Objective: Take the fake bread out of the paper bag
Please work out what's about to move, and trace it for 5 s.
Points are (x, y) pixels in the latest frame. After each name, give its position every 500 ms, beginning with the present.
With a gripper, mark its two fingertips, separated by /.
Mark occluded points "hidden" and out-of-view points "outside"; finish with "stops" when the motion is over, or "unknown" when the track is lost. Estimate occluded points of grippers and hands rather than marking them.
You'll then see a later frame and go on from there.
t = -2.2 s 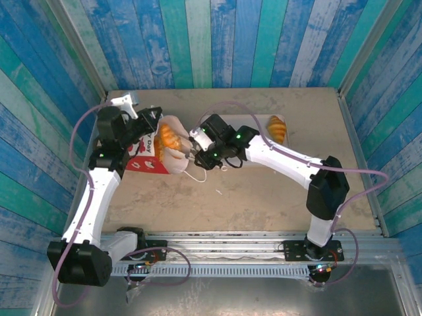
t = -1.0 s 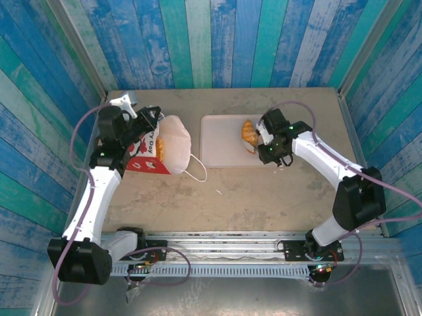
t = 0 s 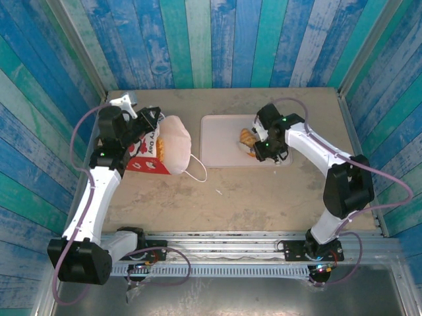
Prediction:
fake croissant: (249, 142) (249, 143) (250, 140) (256, 135) (258, 133) stops
white-tipped tongs: (259, 150) (262, 147) (262, 147) (265, 140) (266, 138) (266, 138) (266, 137) (266, 135) (274, 127) (273, 126) (241, 144)
robot's left gripper: (159, 109)/(159, 109) (159, 109)/(159, 109) (159, 109)/(159, 109) (159, 109)/(159, 109) (159, 109)/(159, 109) (159, 109)/(159, 109) (159, 109)/(159, 109) (159, 109)/(159, 109) (159, 110)/(159, 110) (155, 111)/(155, 111) (142, 116)/(142, 116)
robot's right gripper: (258, 157)/(270, 152) (261, 152)/(271, 148) (262, 154)/(271, 150) (265, 144)/(276, 142) (264, 143)/(275, 140) (265, 143)/(275, 140) (264, 142)/(274, 140) (263, 140)/(273, 139) (269, 131)/(280, 130) (272, 130)/(284, 127) (244, 147)/(251, 141)

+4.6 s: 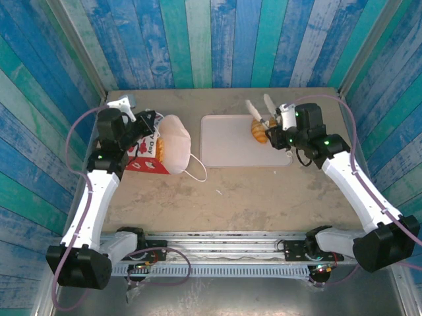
long striped bread roll: (157, 149) (152, 154) (149, 157) (155, 155) (157, 153) (157, 152) (157, 152) hidden (157, 152) (160, 151) (175, 148)
white-tipped tongs: (272, 126) (234, 148) (200, 166) (187, 168) (180, 166) (182, 164) (183, 163) (179, 163) (169, 168) (173, 165) (193, 157)
robot's left gripper: (154, 112)/(154, 112) (139, 115)/(139, 115) (141, 116)/(141, 116) (157, 114)/(157, 114) (163, 116)/(163, 116) (164, 118)/(164, 118) (158, 118)/(158, 118) stops
robot's right gripper: (266, 132)/(278, 128) (236, 153)/(243, 146) (204, 178)/(207, 168) (190, 178)/(197, 172) (183, 175)/(192, 172) (179, 175)/(187, 173) (193, 162)/(199, 158) (186, 171)/(195, 166) (175, 177)/(185, 173) (181, 171)/(187, 168) (197, 167)/(204, 160)

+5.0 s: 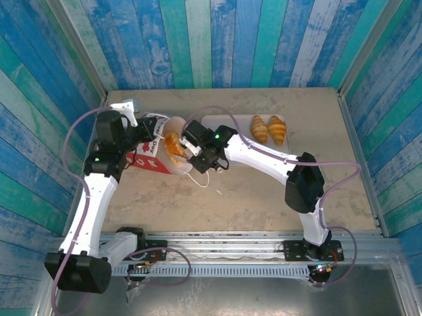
long striped bread roll: (175, 148) (174, 150) (174, 151) (176, 150) (180, 148) (201, 143) (234, 138) (240, 144) (230, 148) (227, 150) (226, 150)
white-tipped tongs: (193, 157) (191, 159) (190, 161) (195, 160) (202, 158) (224, 154) (253, 149) (251, 152) (239, 154) (242, 150) (243, 150)
robot's right gripper: (197, 166)/(204, 160) (195, 169)/(204, 162) (193, 167)/(203, 164) (191, 169)/(198, 167) (198, 164)/(204, 160) (224, 163)/(230, 159) (253, 157)/(260, 153) (253, 160)/(259, 154) (240, 166)/(247, 159) (241, 156)/(250, 150) (242, 157)/(252, 151)

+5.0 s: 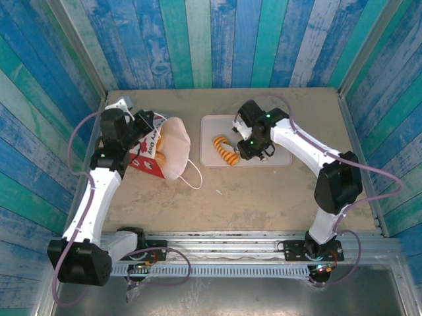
long striped bread roll: (226, 150) (226, 149) (230, 142) (234, 137) (236, 135) (238, 133) (241, 132) stops
white-tipped tongs: (243, 150) (241, 150) (243, 144) (244, 139) (247, 139) (249, 140) (252, 138) (255, 137) stops
robot's right gripper: (242, 157)/(251, 151) (241, 158)/(250, 153) (241, 145)/(251, 143) (241, 147)/(252, 144) (240, 151)/(251, 147) (246, 148)/(256, 145) (252, 146)/(260, 141) (255, 145)/(264, 140) stops

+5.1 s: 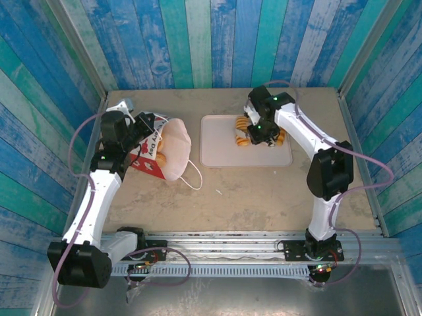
red and white paper bag: (156, 146) (156, 146) (156, 146) (152, 147) (148, 150) (149, 150) (152, 149) (153, 148) stops
round brown bun: (156, 159) (156, 159) (156, 159) (151, 161) (145, 164) (145, 164) (149, 164) (153, 164) (157, 164) stops
white-tipped tongs: (255, 134) (260, 128) (256, 130) (250, 132) (240, 133) (215, 155) (199, 170) (195, 170) (191, 170) (188, 169) (187, 168)
robot's left gripper: (153, 115)/(153, 115) (153, 115)/(153, 115) (152, 115)/(152, 115) (150, 115)/(150, 115) (139, 119)/(139, 119) (144, 120)/(144, 120) (153, 117)/(153, 117) (157, 116)/(157, 116) stops
robot's right gripper: (253, 142)/(262, 138) (258, 134)/(268, 130) (253, 137)/(263, 133) (249, 139)/(258, 136) (241, 140)/(248, 136) (220, 163)/(224, 156) (194, 170)/(200, 165) (177, 166)/(184, 160) (194, 179)/(200, 174) (196, 178)/(202, 171) (193, 174)/(201, 167)

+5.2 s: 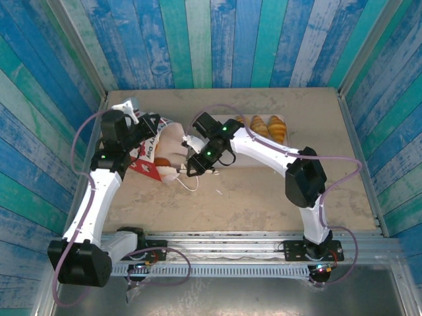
round brown bun: (160, 164) (160, 164) (162, 164) (169, 164) (191, 160) (221, 154) (252, 148) (268, 153) (271, 153) stops
white-tipped tongs: (186, 167) (182, 168) (183, 167) (191, 167) (212, 166) (240, 164) (268, 161) (279, 165) (281, 164) (278, 158) (280, 160)
robot's right gripper: (189, 175)/(197, 168) (185, 176)/(194, 169) (185, 175)/(193, 169) (195, 174)/(203, 167) (204, 176)/(211, 169) (235, 173)/(244, 166) (266, 169)/(277, 168) (278, 171)/(290, 171) (279, 169)/(293, 168) (275, 164)/(290, 162) (279, 166)/(293, 165)

